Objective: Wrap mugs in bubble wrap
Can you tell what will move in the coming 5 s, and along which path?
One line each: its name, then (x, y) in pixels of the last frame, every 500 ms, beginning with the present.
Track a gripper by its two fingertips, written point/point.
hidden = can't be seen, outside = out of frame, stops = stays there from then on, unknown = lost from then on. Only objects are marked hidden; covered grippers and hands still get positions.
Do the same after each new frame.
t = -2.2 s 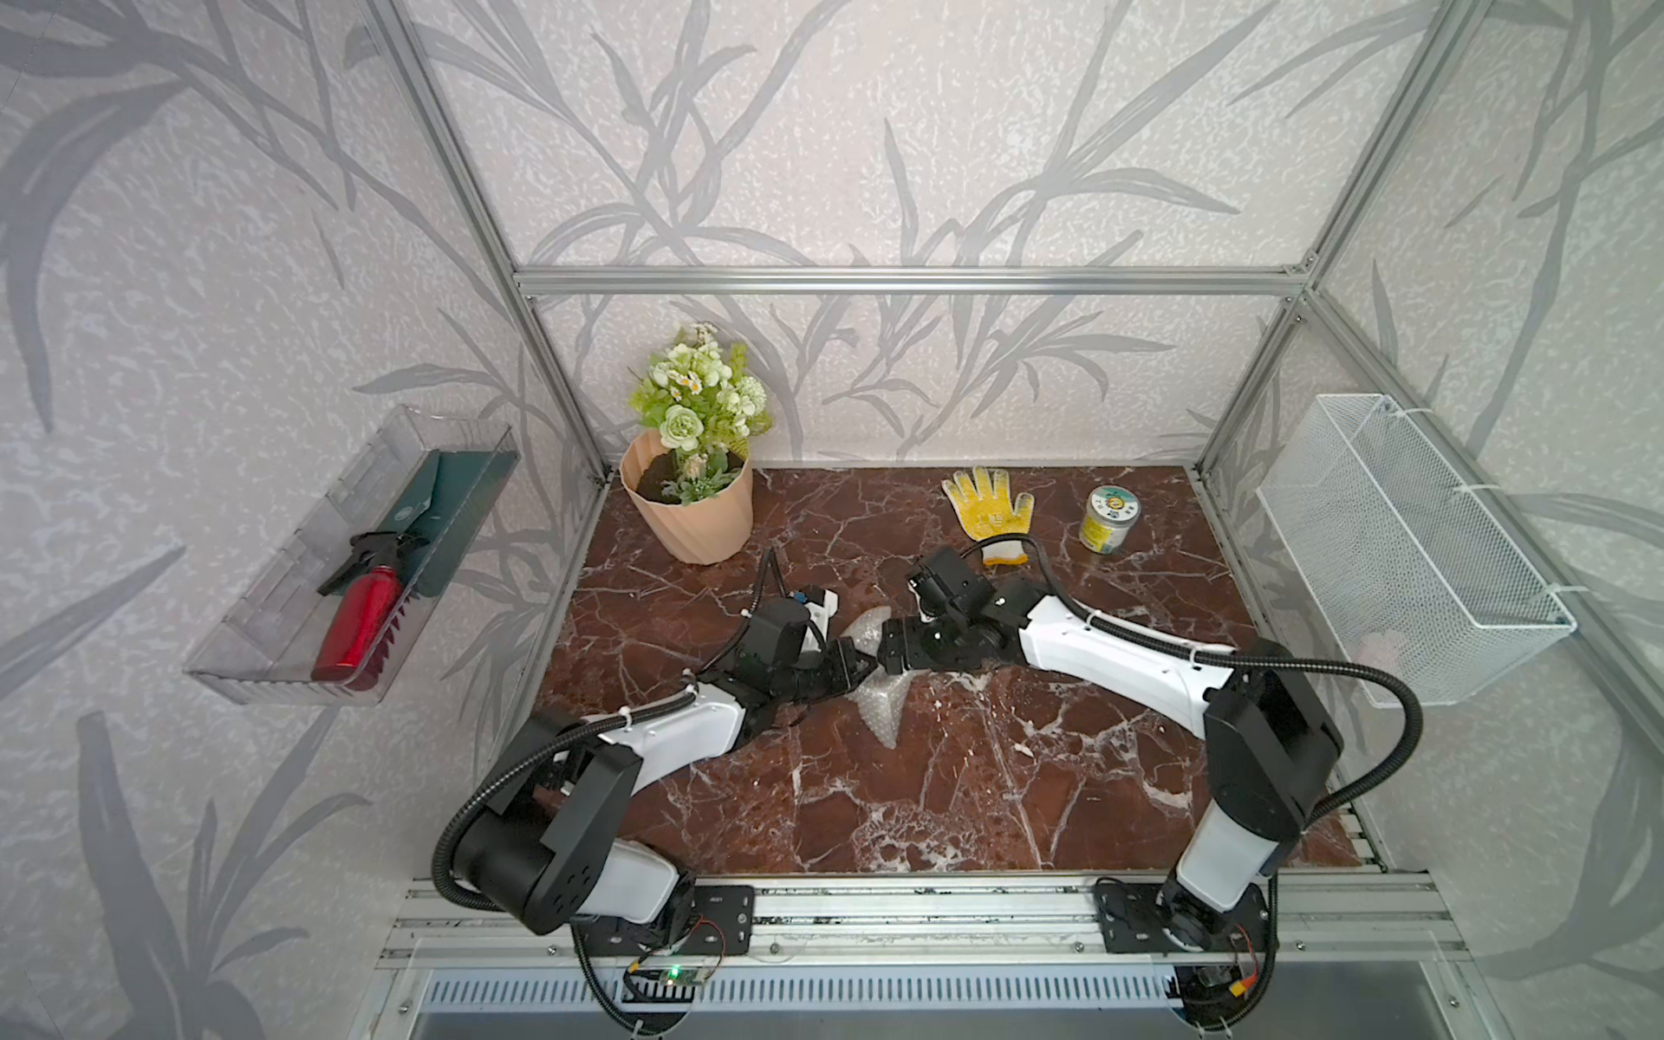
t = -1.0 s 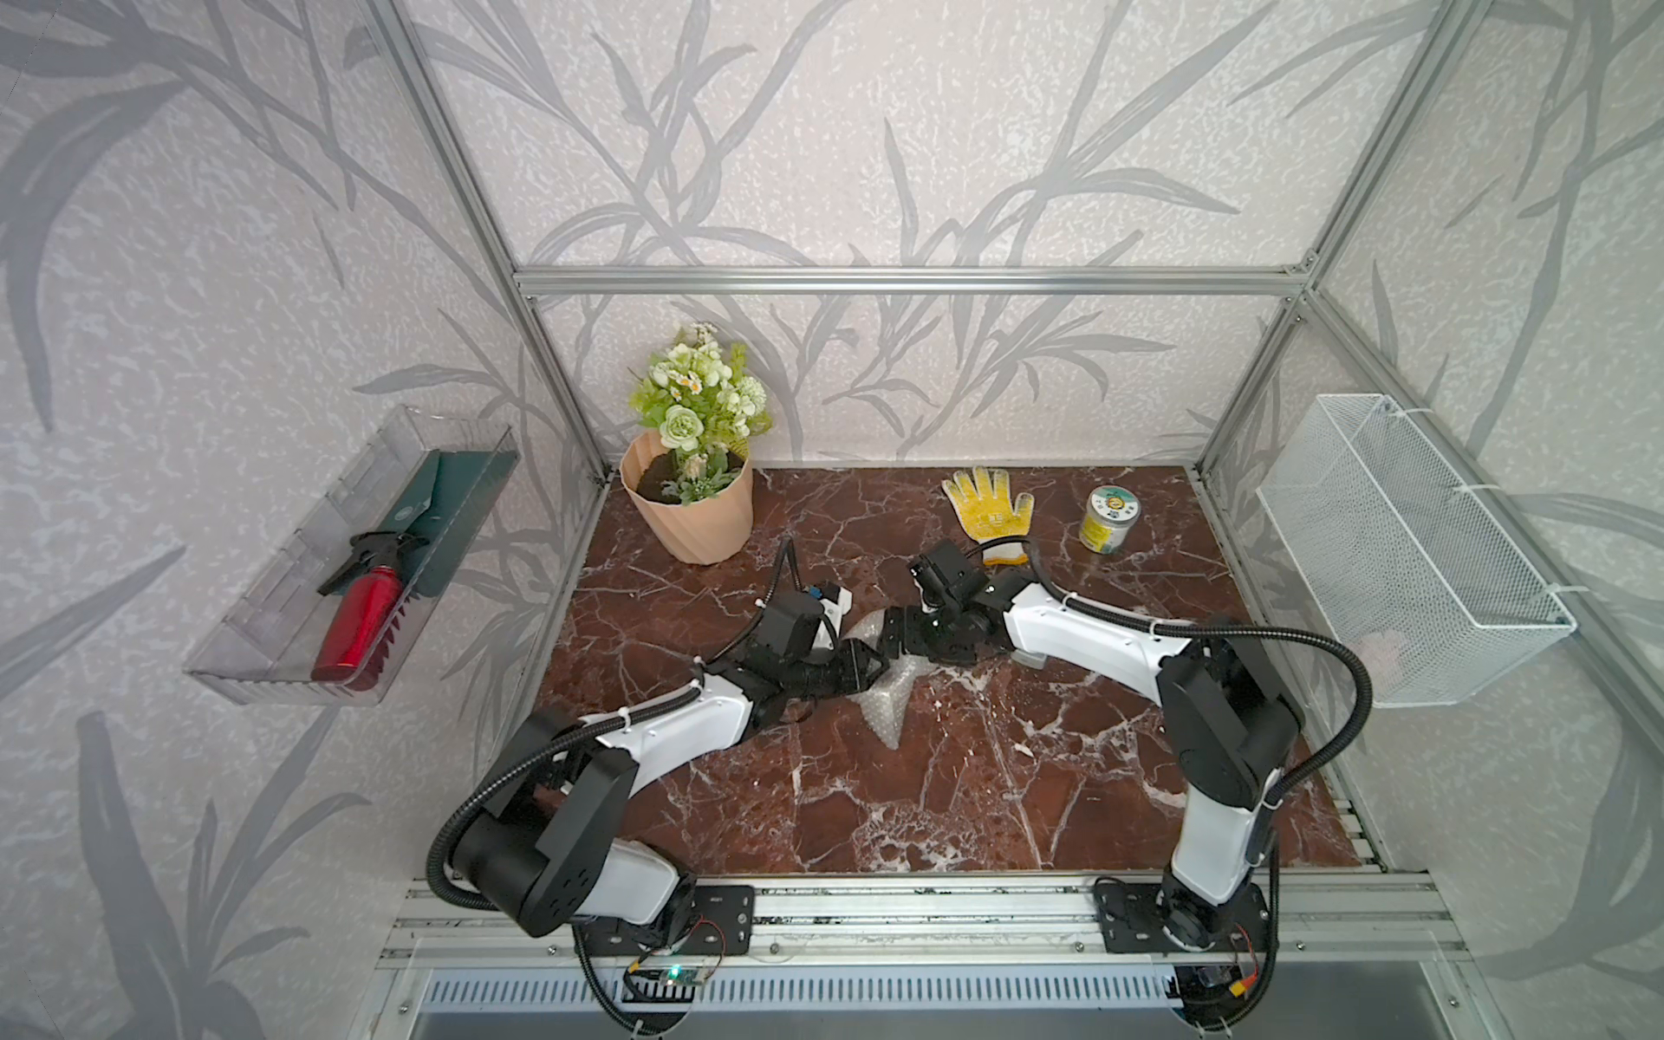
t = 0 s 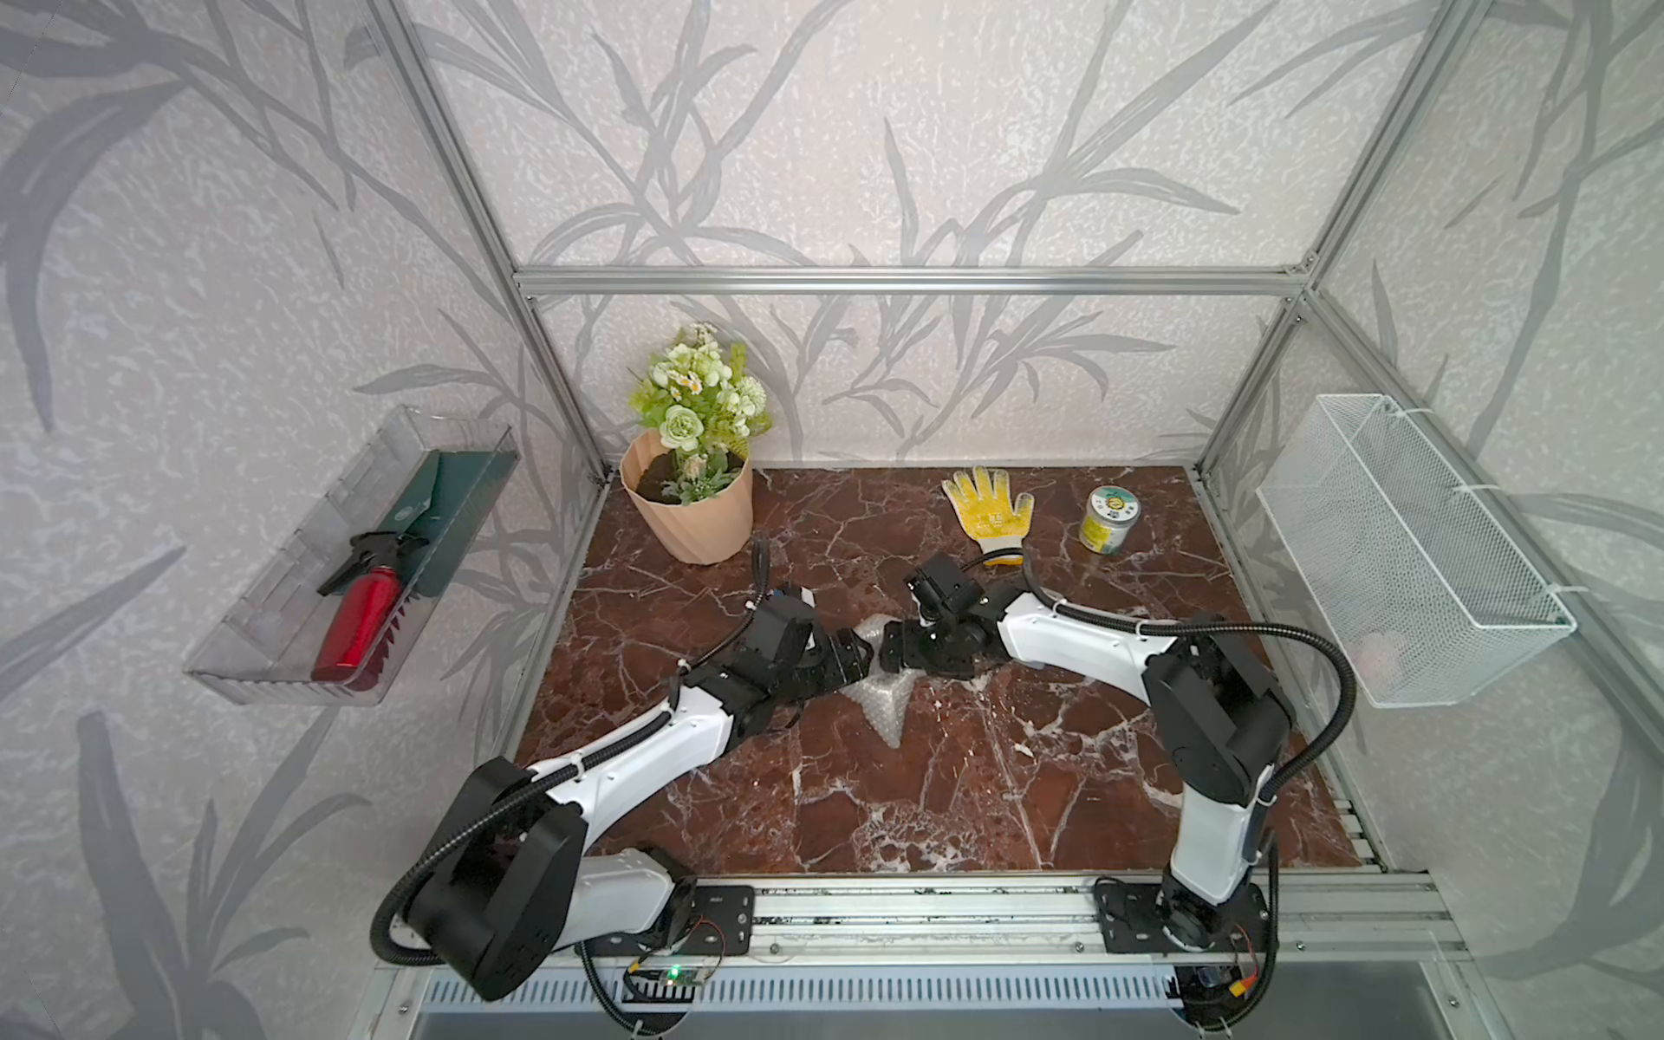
robot's right gripper: (881, 661)/(932, 667) (880, 664)/(931, 670) (884, 669)/(935, 676) (1008, 629)/(1044, 650) (1037, 630)/(1054, 652) (1033, 627)/(1044, 643) (1033, 628)/(1036, 634) (1035, 628)/(1036, 630) (1039, 616)/(1040, 618) (1026, 638)/(1026, 639) (1018, 671)/(1019, 672)

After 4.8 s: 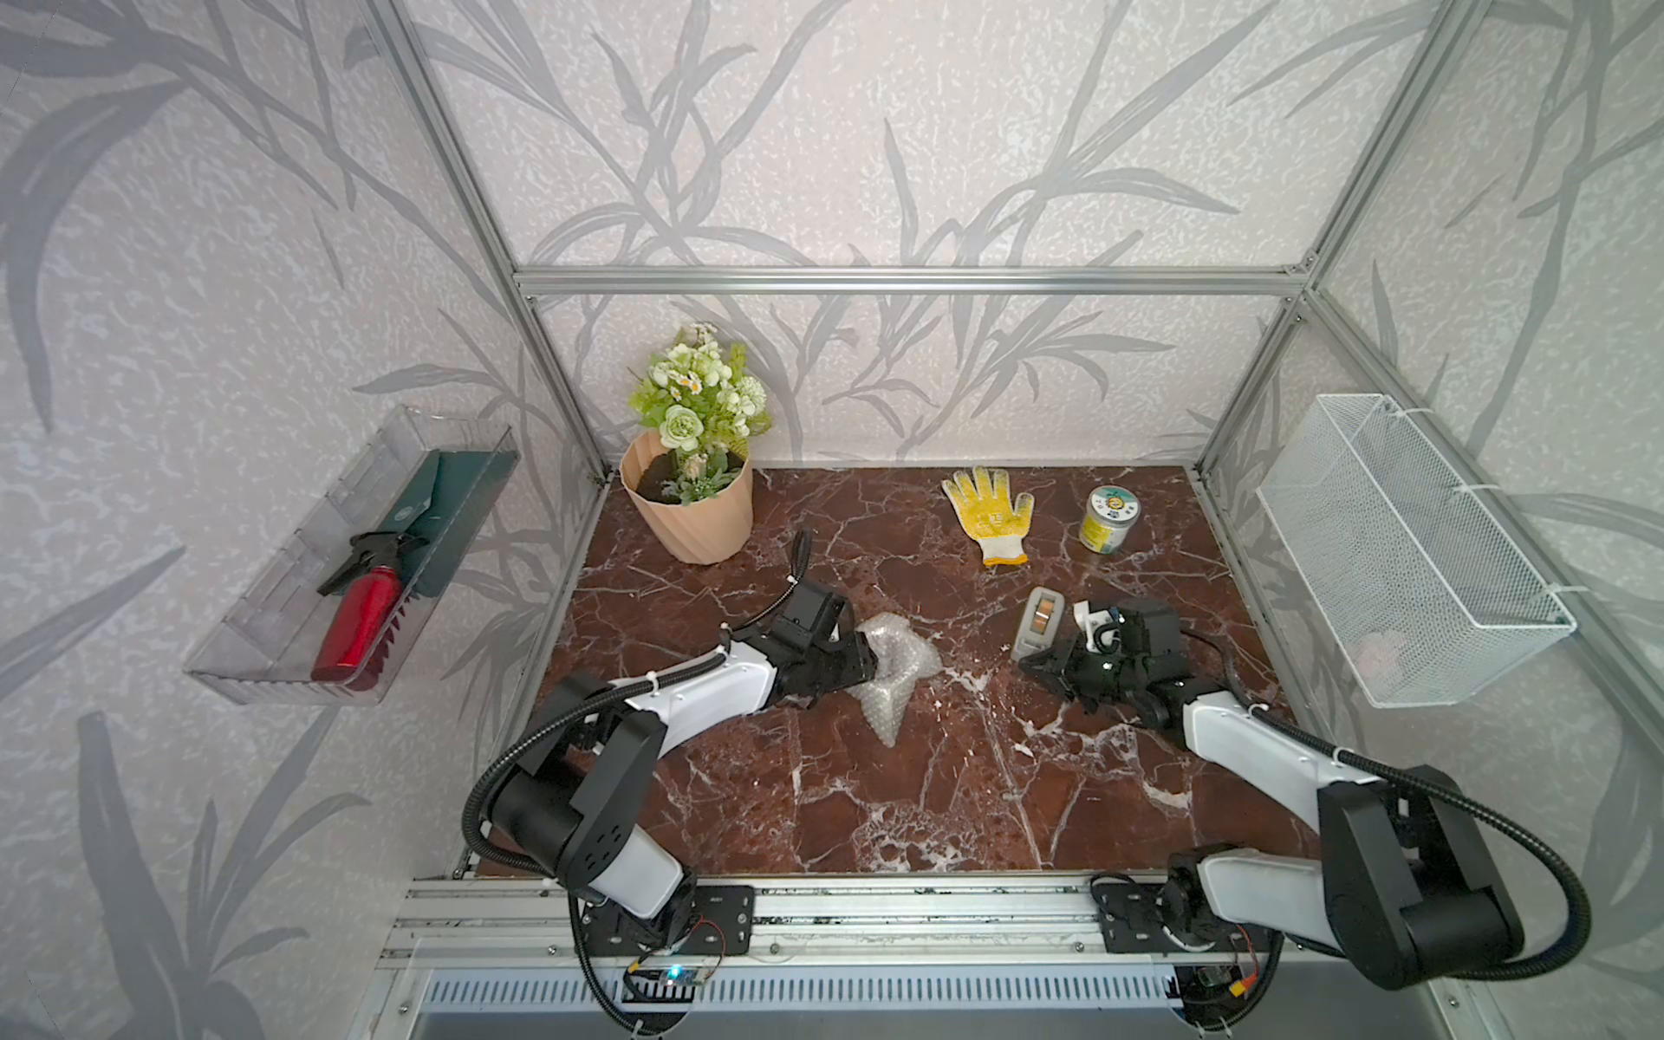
robot's right gripper: (1019, 664)/(1019, 666) (1012, 683)/(1014, 684) (1011, 704)/(1012, 705) (1011, 710)/(1012, 712) (1022, 716)/(1023, 718) (1020, 719)/(1021, 720) (1030, 719)/(1032, 721) (1042, 728)/(1044, 729) (1051, 751)/(1053, 752) (1052, 701)/(1078, 715) (1035, 668)/(1050, 677)

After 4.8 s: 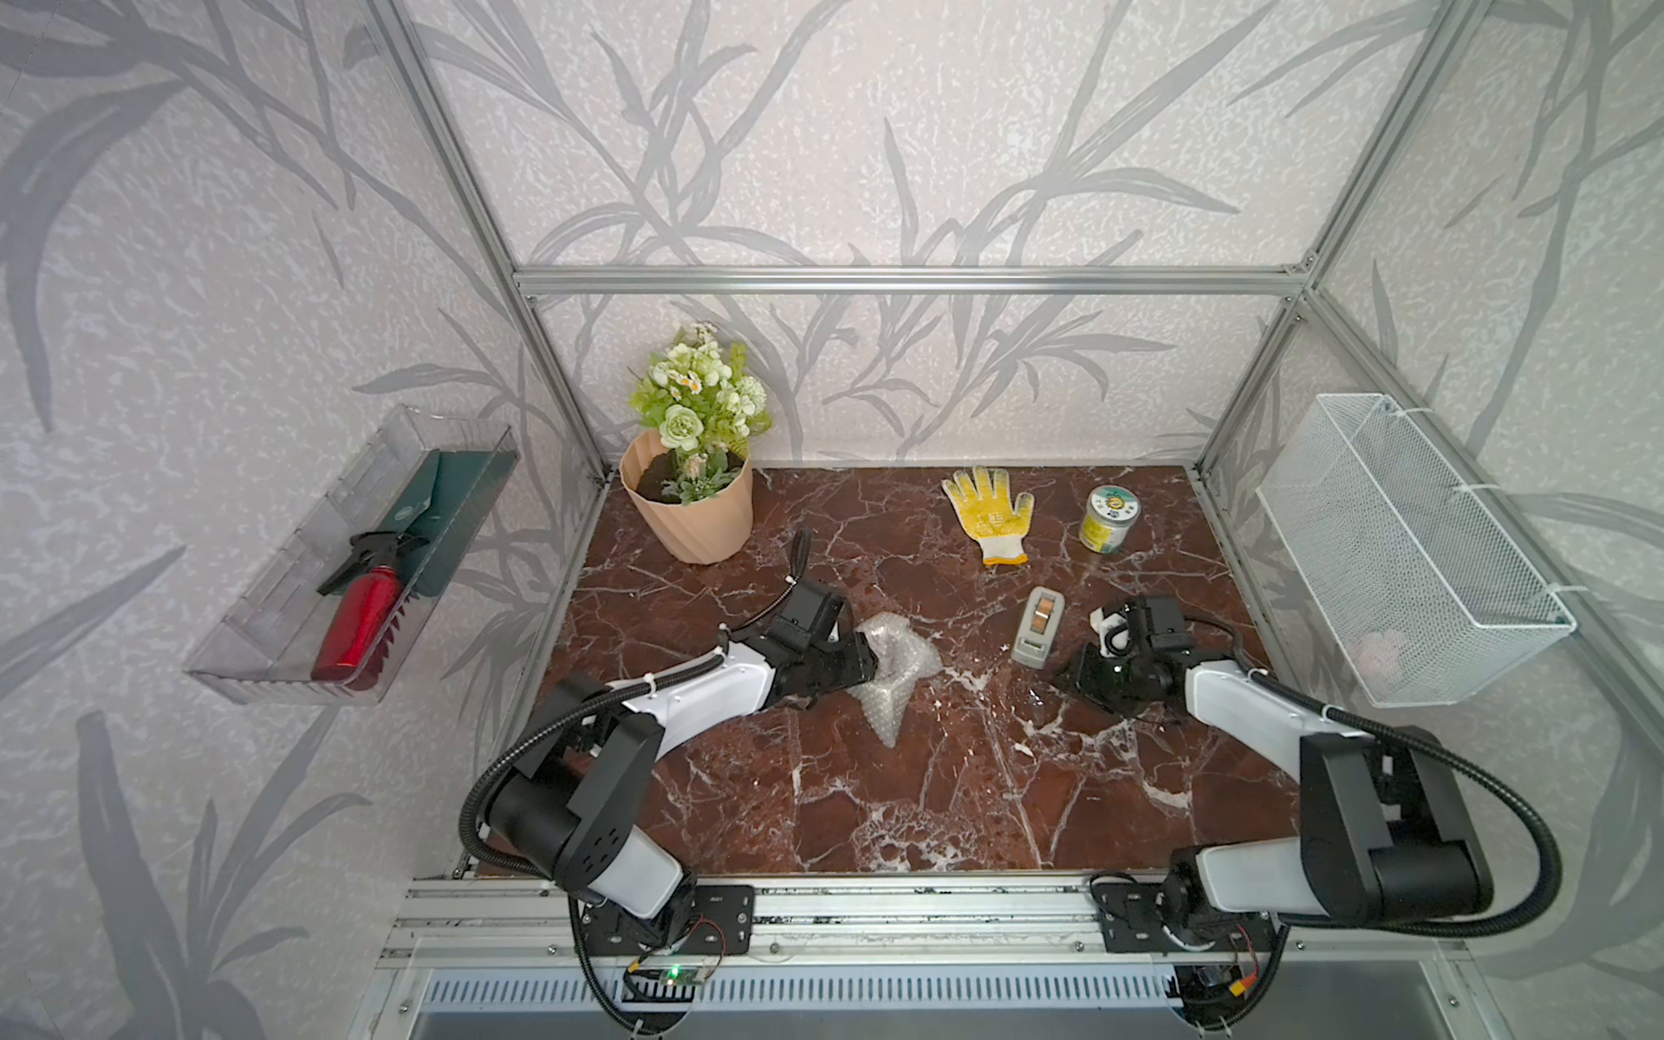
robot's right gripper: (1047, 679)/(1061, 688) (1029, 660)/(1044, 668) (1029, 662)/(1030, 662) (1026, 665)/(1027, 666) (1027, 666)/(1028, 667) (1054, 688)/(1056, 689) (970, 643)/(972, 642) (923, 667)/(924, 666) (896, 670)/(897, 669) (896, 638)/(897, 638) (896, 637)/(896, 637)

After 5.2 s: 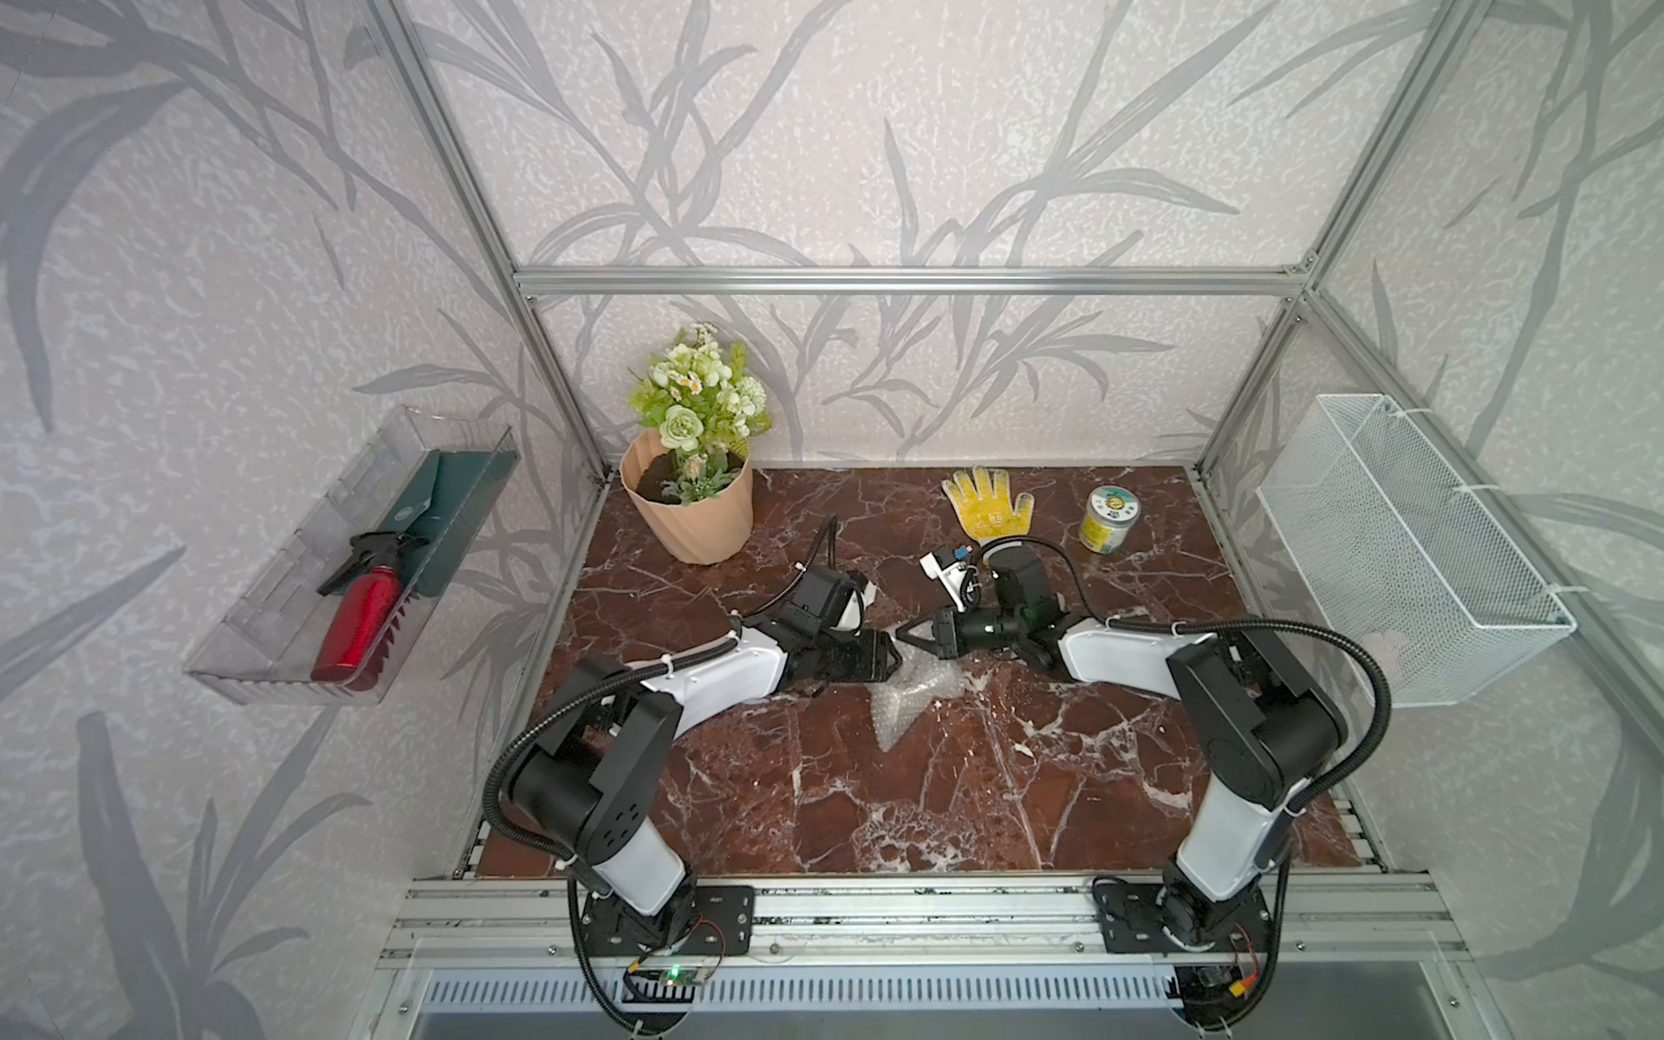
robot's right gripper: (897, 633)/(898, 633) (901, 633)/(902, 632) (897, 637)/(901, 633) (907, 634)/(915, 627) (906, 634)/(920, 621) (902, 627)/(930, 608) (909, 616)/(933, 603) (926, 595)/(957, 583) (906, 653)/(926, 656) (906, 665)/(919, 668) (912, 678)/(915, 678)

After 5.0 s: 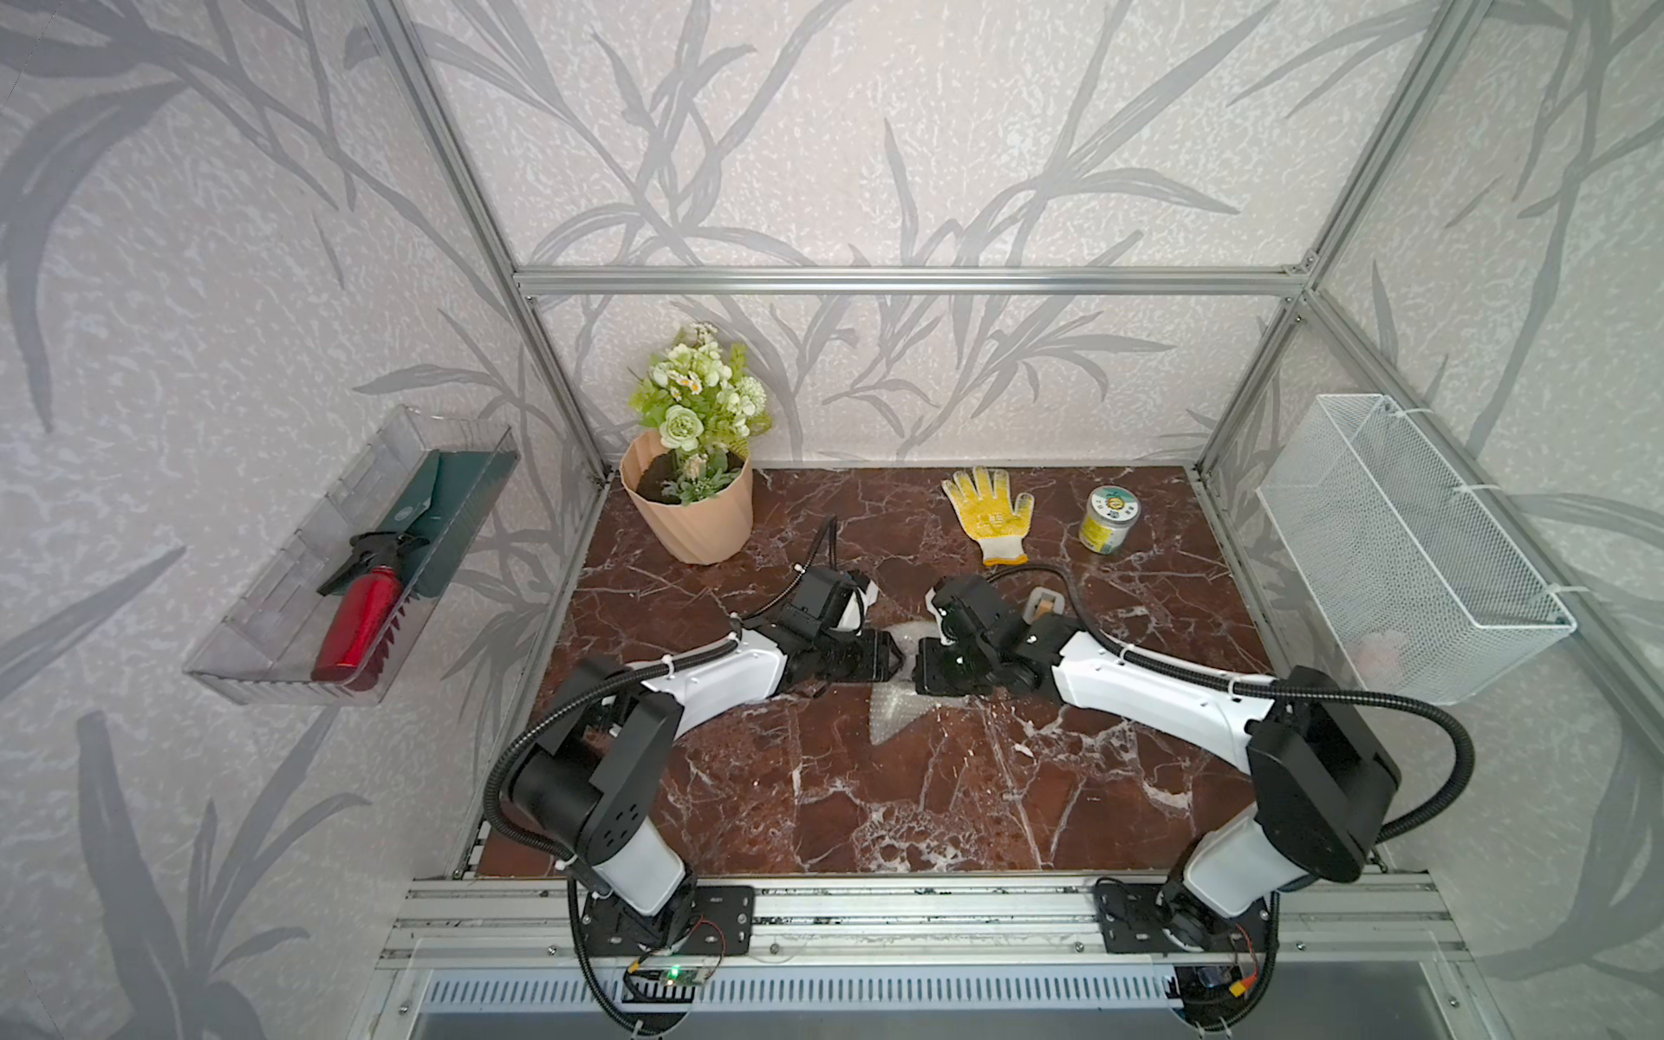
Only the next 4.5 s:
robot's left gripper: (876, 663)/(905, 662) (876, 663)/(905, 662) (876, 664)/(905, 663) (876, 664)/(905, 663) (877, 664)/(905, 664) (877, 665)/(905, 664) (864, 647)/(905, 646) (729, 624)/(798, 614) (631, 667)/(700, 654) (635, 615)/(699, 599)
robot's right gripper: (912, 677)/(915, 677) (914, 680)/(921, 677) (900, 644)/(902, 644) (903, 669)/(905, 669) (902, 682)/(904, 682) (899, 688)/(900, 688) (923, 652)/(939, 645) (1039, 617)/(1111, 617) (1092, 641)/(1158, 644) (1072, 610)/(1134, 606)

